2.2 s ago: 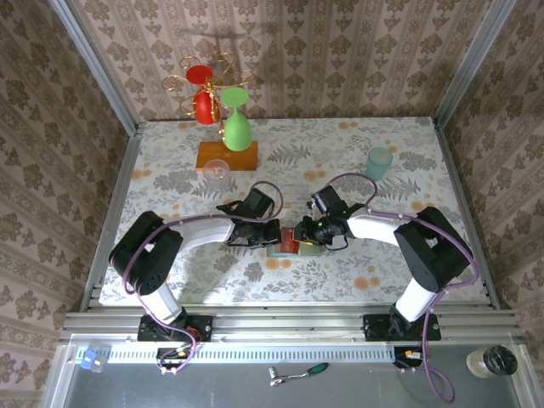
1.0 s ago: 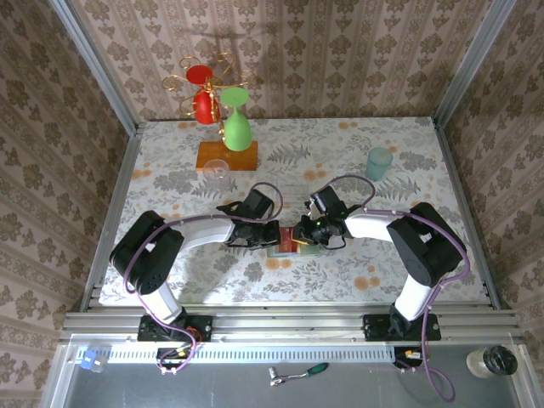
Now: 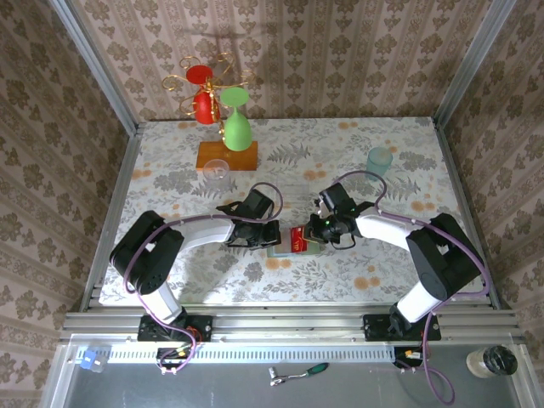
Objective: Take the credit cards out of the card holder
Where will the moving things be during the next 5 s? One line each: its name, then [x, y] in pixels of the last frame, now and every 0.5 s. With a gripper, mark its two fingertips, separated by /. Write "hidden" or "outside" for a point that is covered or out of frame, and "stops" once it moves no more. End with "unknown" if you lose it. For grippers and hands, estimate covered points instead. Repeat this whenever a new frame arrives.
red VIP credit card: [298, 240] [300, 239] [301, 238] [302, 236] [303, 234] [304, 227] [301, 206] [298, 189] [296, 185] stops
robot's left gripper: [278, 242]/[278, 242] [278, 242]/[278, 242] [278, 242]/[278, 242] [278, 242]/[279, 242] [276, 241]/[278, 240] [270, 234]/[274, 233] [263, 237]/[267, 235] [261, 236]/[265, 235] [257, 241]/[261, 240] stops
robot's right gripper: [305, 236]/[306, 237] [305, 235]/[307, 236] [302, 237]/[305, 238] [303, 238]/[304, 238] [305, 236]/[305, 236] [307, 225]/[307, 225] [304, 206]/[304, 206] [300, 180]/[300, 180] [297, 187]/[297, 187] [293, 183]/[293, 183] [295, 182]/[295, 182]

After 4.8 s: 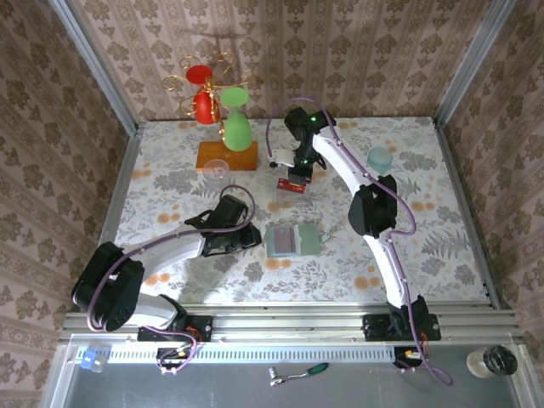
red VIP credit card: [292, 185] [292, 187] [294, 193] [293, 199] stops
robot's left gripper: [254, 241]/[259, 240] [250, 242]/[254, 241] [249, 243]/[253, 242] [248, 244]/[253, 242] [248, 243]/[253, 242] [248, 243]/[252, 241] [248, 243]/[252, 241] [247, 244]/[252, 242] [250, 244]/[254, 242] [263, 243]/[266, 241] [267, 241]/[268, 241]
robot's right gripper: [294, 182]/[294, 182] [295, 184]/[295, 184] [297, 189]/[297, 189] [296, 196]/[296, 196] [294, 198]/[294, 196] [294, 190]/[295, 188] [297, 183]/[297, 183] [295, 187]/[295, 187] [295, 183]/[295, 183] [298, 205]/[298, 205] [286, 234]/[286, 234]

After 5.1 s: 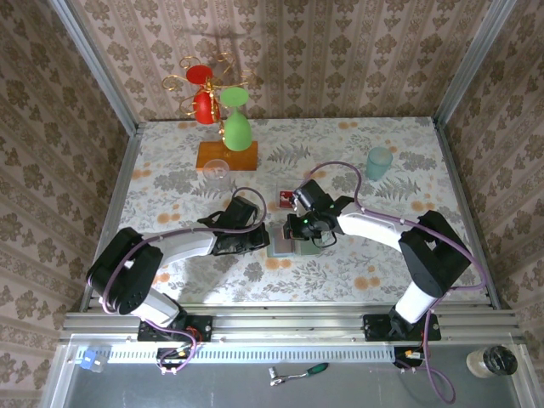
robot's left gripper: [268, 241]/[268, 241] [269, 245]/[270, 245] [268, 245]/[268, 245] [268, 246]/[268, 245] [267, 245]/[268, 245] [267, 244]/[267, 244] [271, 235]/[274, 234] [278, 237]/[284, 234] [283, 234]/[287, 232] [288, 231]/[295, 228] [300, 232]/[306, 230]
robot's right gripper: [286, 235]/[286, 235] [283, 236]/[289, 237] [281, 239]/[288, 240] [281, 240]/[289, 242] [284, 239]/[291, 241] [288, 239]/[294, 241] [291, 241]/[295, 242] [292, 241]/[296, 242] [292, 240]/[296, 242] [303, 231]/[310, 233] [313, 226]/[321, 229]

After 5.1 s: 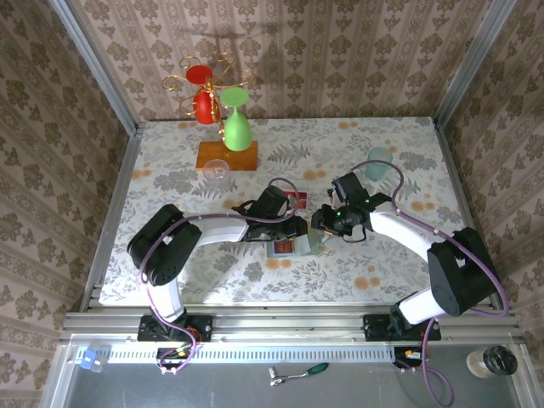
robot's left gripper: [301, 233]/[307, 231] [302, 238]/[312, 234] [302, 240]/[312, 237] [301, 242]/[311, 239] [280, 232]/[286, 230] [275, 237]/[276, 236] [274, 240]/[275, 240] [274, 240]/[274, 240] [273, 241]/[274, 240] [272, 241]/[273, 241] [276, 237]/[277, 237]
robot's right gripper: [313, 225]/[322, 228] [313, 225]/[322, 228] [313, 225]/[322, 228] [313, 225]/[321, 228] [304, 228]/[311, 231] [290, 235]/[297, 237] [287, 238]/[293, 240] [286, 240]/[290, 241] [288, 240]/[292, 241] [289, 239]/[294, 241] [291, 237]/[295, 238]

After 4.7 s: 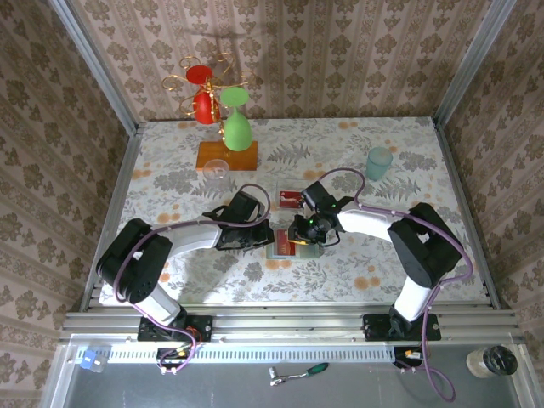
second red VIP credit card: [286, 242] [286, 242] [286, 242] [286, 242] [286, 242] [287, 242] [288, 242] [290, 241] [292, 241] [297, 241] [299, 240]
robot's right gripper: [290, 239]/[295, 240] [291, 237]/[296, 239] [291, 237]/[296, 239] [291, 238]/[297, 239] [290, 239]/[295, 241] [290, 239]/[294, 241] [291, 238]/[293, 239] [294, 239]/[295, 239] [302, 237]/[303, 237] [306, 238]/[307, 238] [306, 234]/[307, 235]

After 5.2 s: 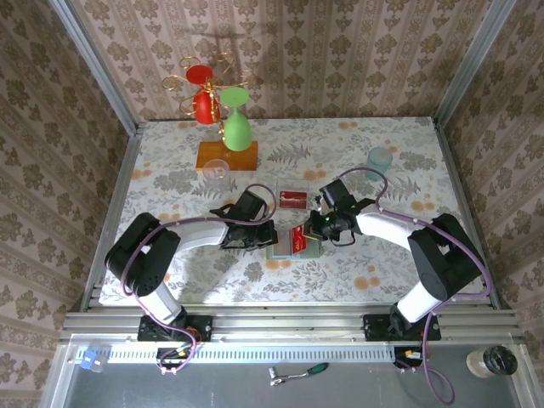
second red VIP credit card: [299, 239] [298, 239] [298, 239] [304, 232] [312, 225] [304, 204] [296, 195] [293, 197] stops
robot's left gripper: [276, 241]/[276, 241] [276, 241]/[276, 241] [276, 241]/[276, 241] [274, 238]/[275, 238] [266, 235]/[269, 234] [259, 236]/[262, 235] [253, 234]/[255, 233] [250, 234]/[252, 233] [250, 233]/[252, 232] [261, 236]/[262, 236] [269, 241]/[269, 241]
robot's right gripper: [305, 233]/[306, 234] [301, 235]/[303, 236] [301, 236]/[302, 236] [304, 229]/[304, 229] [314, 222]/[314, 222] [305, 201]/[305, 201] [297, 188]/[297, 188] [295, 187]/[295, 187] [296, 189]/[297, 186] [299, 193]/[301, 191] [300, 214]/[304, 213]

